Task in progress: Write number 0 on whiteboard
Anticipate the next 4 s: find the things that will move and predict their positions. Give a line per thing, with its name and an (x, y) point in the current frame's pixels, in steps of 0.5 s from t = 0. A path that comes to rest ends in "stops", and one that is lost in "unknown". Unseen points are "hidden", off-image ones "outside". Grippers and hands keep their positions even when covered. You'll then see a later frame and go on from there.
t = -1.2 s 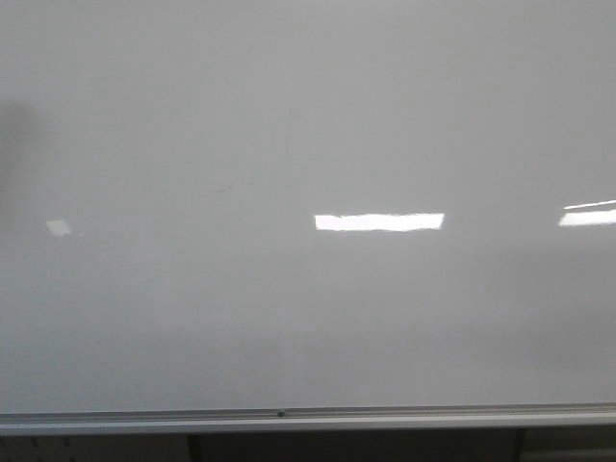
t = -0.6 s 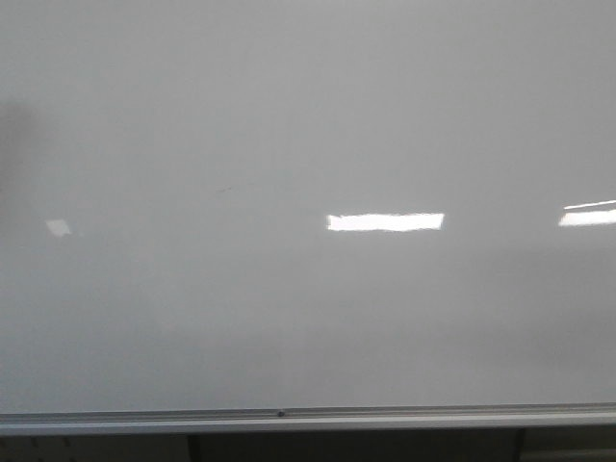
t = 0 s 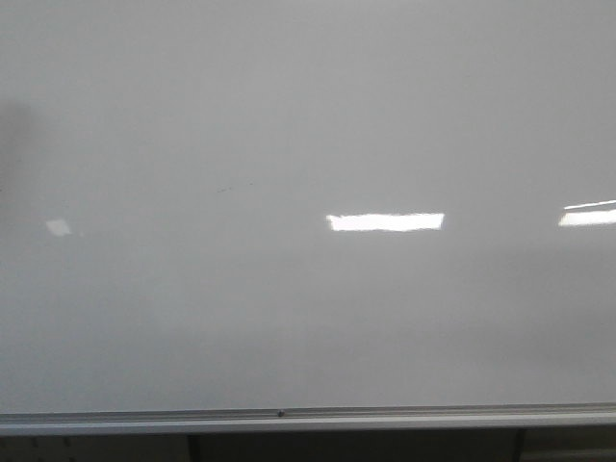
black and white marker: hidden hidden hidden hidden hidden hidden hidden (2, 182) (4, 136)

